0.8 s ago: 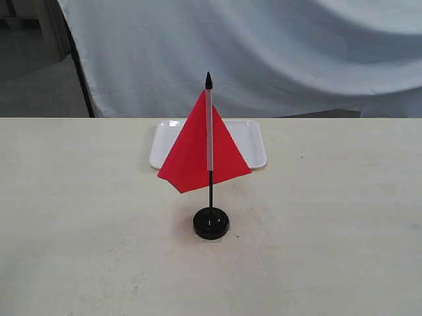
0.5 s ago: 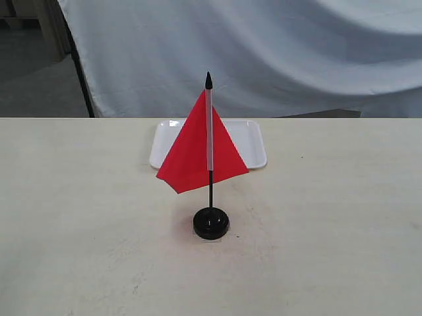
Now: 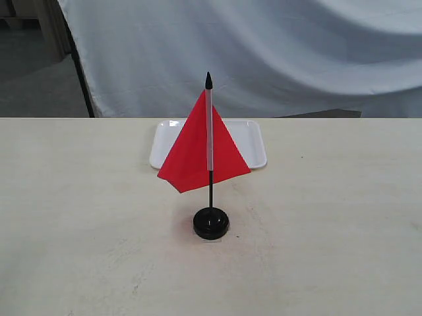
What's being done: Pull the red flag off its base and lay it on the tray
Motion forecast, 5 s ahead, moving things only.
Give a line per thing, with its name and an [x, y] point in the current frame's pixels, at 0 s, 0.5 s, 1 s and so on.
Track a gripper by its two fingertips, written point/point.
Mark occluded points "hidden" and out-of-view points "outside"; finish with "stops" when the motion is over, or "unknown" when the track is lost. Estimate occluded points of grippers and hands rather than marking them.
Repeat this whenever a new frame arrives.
red flag on black pole: [204, 147] [204, 147] [204, 147] [204, 147] [204, 147] [204, 147] [204, 147] [202, 147] [201, 133] [205, 84] [205, 103]
robot's right gripper: outside outside outside outside [323, 218]/[323, 218] [300, 220]/[332, 210] [230, 215]/[272, 182] [190, 202]/[227, 171] [202, 184]/[203, 182] [254, 104]/[255, 102] [278, 77]/[279, 75]

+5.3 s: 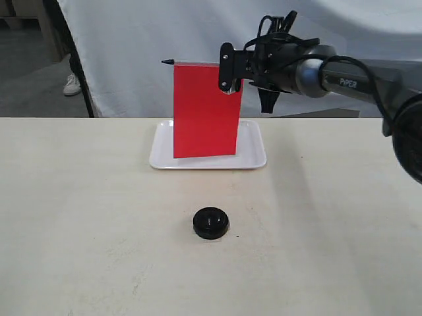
red flag on black pole: [208, 107] [197, 125] [197, 135] [198, 136] stops
robot's right gripper: [269, 68]/[269, 66] [256, 112]/[256, 110] [256, 144]/[256, 142] [253, 157]/[253, 131] [273, 145]/[274, 145] [407, 154]/[407, 154] outside outside outside outside outside

